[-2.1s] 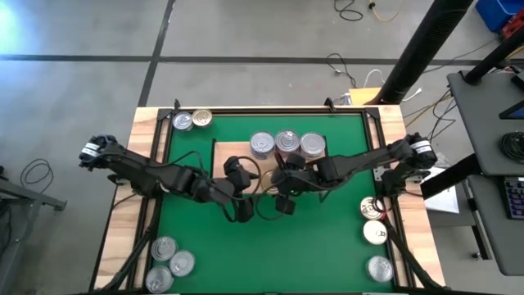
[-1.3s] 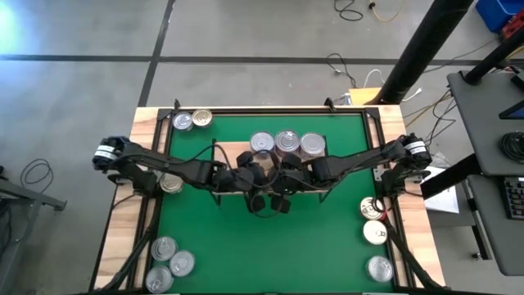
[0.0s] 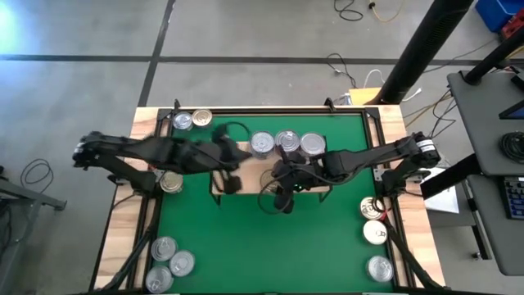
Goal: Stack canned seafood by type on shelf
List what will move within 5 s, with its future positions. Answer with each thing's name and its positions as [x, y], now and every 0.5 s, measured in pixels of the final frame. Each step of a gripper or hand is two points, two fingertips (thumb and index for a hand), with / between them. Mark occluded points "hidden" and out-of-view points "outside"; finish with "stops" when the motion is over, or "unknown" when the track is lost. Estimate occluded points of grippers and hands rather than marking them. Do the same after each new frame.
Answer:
gold-lidded can: [278, 177] [280, 176] [309, 175] [312, 174] stops
robot's left gripper: [253, 155]/[253, 155] [219, 146]/[219, 146] [215, 149]/[215, 149] [215, 157]/[215, 157] [213, 207]/[213, 207] [194, 270]/[194, 270] [181, 289]/[181, 289] [187, 281]/[187, 281] [184, 283]/[184, 283] [196, 267]/[196, 267] [204, 195]/[204, 195]
robot's right gripper: [271, 190]/[274, 180] [282, 185]/[282, 184] [318, 175]/[318, 175] [317, 174]/[317, 174] [310, 175]/[310, 175] [303, 207]/[303, 206] [299, 273]/[299, 273] [350, 241]/[350, 241] [357, 246]/[357, 246] [341, 243]/[341, 243] [321, 254]/[321, 254]

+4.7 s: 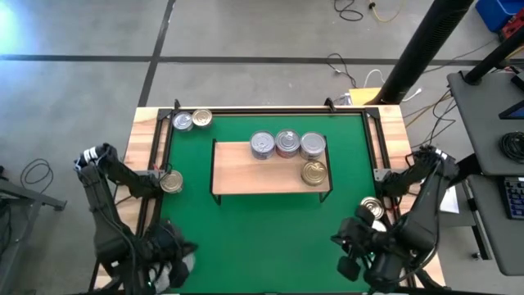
silver-lidded can: [183, 122] [183, 122] [183, 122] [183, 122] [183, 122] [183, 122] [180, 141] [183, 158] [185, 157] [188, 159] [190, 169]
human hand: outside outside outside outside [178, 287]/[187, 293] [183, 285]/[197, 293] outside outside outside outside outside
robot's left gripper: [198, 247]/[198, 247] [207, 170]/[207, 170] [189, 125]/[189, 125] [182, 118]/[182, 118] [187, 109]/[187, 109] [188, 121]/[188, 121] [180, 145]/[180, 145] [185, 156]/[185, 156] [181, 154]/[181, 154] [188, 156]/[188, 156] [188, 168]/[188, 168]
robot's right gripper: [332, 239]/[332, 239] [316, 263]/[316, 263] [311, 274]/[311, 274] [303, 226]/[303, 226] [291, 187]/[291, 187] [290, 181]/[290, 181] [291, 189]/[291, 189] [295, 201]/[295, 201] [296, 204]/[296, 203] [296, 204]/[296, 204] [298, 211]/[298, 211]

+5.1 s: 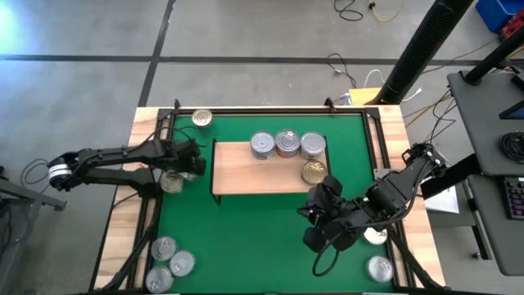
silver-lidded can: [190, 170] [195, 185] [194, 193] [195, 226] [210, 243] [235, 255] [248, 250] stops
robot's left gripper: [189, 169]/[189, 169] [195, 184]/[195, 184] [194, 194]/[194, 194] [193, 225]/[193, 225] [208, 243]/[208, 243] [240, 254]/[240, 254] [250, 236]/[250, 236] [246, 214]/[246, 214] [236, 206]/[236, 206] [225, 248]/[225, 248] [229, 258]/[229, 258]
robot's right gripper: [298, 211]/[298, 211] [298, 212]/[298, 212] [299, 214]/[299, 214] [304, 225]/[304, 225] [311, 236]/[311, 236] [310, 262]/[311, 258] [316, 274]/[319, 263] [312, 280]/[316, 267] stops

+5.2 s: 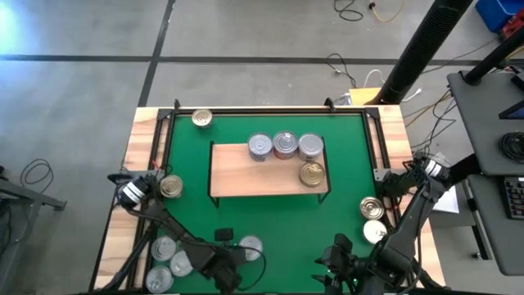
silver-lidded can: [251, 247] [262, 243] [267, 242] [267, 242] [267, 242] [265, 246] [264, 247] [264, 248] [262, 252] stops
robot's left gripper: [235, 254]/[235, 254] [252, 242]/[252, 242] [246, 259]/[246, 259] [249, 265]/[249, 265] [254, 264]/[254, 264] [254, 256]/[254, 256] [248, 251]/[248, 251] [252, 251]/[252, 251] [250, 241]/[250, 241] [239, 251]/[239, 251] [242, 255]/[242, 255]
robot's right gripper: [312, 277]/[315, 264] [311, 262]/[316, 250] [300, 244]/[307, 234] [282, 233]/[289, 225] [279, 235]/[286, 228] [275, 247]/[282, 240] [281, 262]/[288, 251] [285, 232]/[296, 225] [275, 256]/[284, 246] [283, 271]/[291, 253] [273, 264]/[281, 242]

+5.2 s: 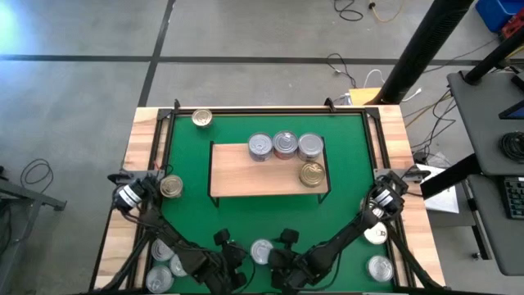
silver-lidded can: [262, 252] [262, 249] [261, 246] [262, 248] [266, 252] [267, 253] [267, 253] [267, 253] [266, 252] [266, 252] [289, 243]
robot's left gripper: [246, 253]/[246, 253] [252, 249]/[252, 249] [246, 248]/[246, 248] [250, 243]/[250, 243] [256, 248]/[256, 248] [258, 249]/[258, 249] [258, 251]/[258, 251] [258, 252]/[258, 252] [259, 251]/[259, 251] [255, 248]/[255, 248] [236, 243]/[236, 243]
robot's right gripper: [266, 265]/[272, 242] [260, 258]/[266, 235] [260, 258]/[266, 236] [259, 260]/[265, 238] [260, 260]/[265, 238] [261, 262]/[267, 240] [263, 262]/[268, 240] [262, 262]/[268, 240] [261, 261]/[267, 241] [265, 264]/[270, 244] [285, 266]/[288, 242]

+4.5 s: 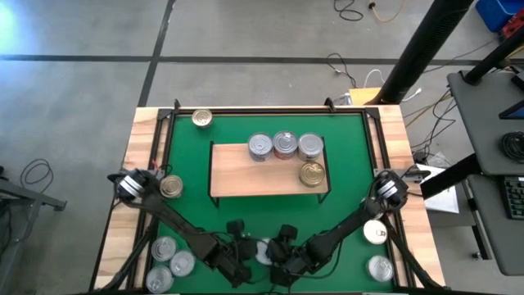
silver-lidded can: [266, 252] [289, 243] [312, 196] [314, 177] [322, 166] [321, 167] [316, 172] stops
robot's left gripper: [255, 248]/[255, 248] [236, 243]/[236, 243] [247, 225]/[247, 225] [277, 189]/[277, 189] [287, 169]/[287, 169] [317, 170]/[317, 170] [321, 173]/[321, 173] [320, 172]/[320, 172] stops
robot's right gripper: [265, 264]/[270, 244] [285, 266]/[288, 242] [310, 206]/[321, 186] [311, 187]/[325, 171] [316, 179]/[326, 160] [318, 187]/[322, 168] [313, 187]/[317, 167] [313, 185]/[316, 164] [313, 184]/[315, 164] stops

